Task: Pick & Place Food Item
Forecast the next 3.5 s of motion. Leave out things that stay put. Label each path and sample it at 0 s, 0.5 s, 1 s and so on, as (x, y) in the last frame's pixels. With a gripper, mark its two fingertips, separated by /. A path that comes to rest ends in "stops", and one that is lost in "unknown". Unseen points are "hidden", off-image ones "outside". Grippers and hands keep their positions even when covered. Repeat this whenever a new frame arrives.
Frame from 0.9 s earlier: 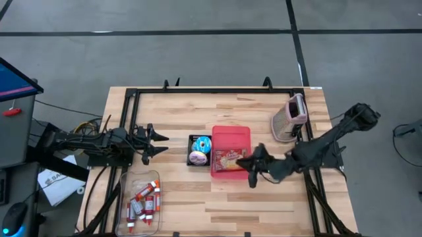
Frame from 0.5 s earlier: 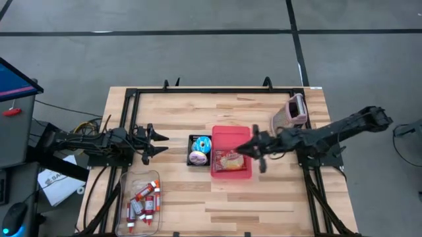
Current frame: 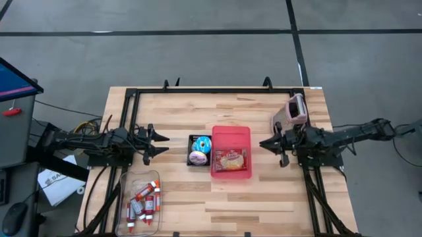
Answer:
robot's right gripper: (259, 144)/(259, 143) (265, 138)/(265, 137) stops

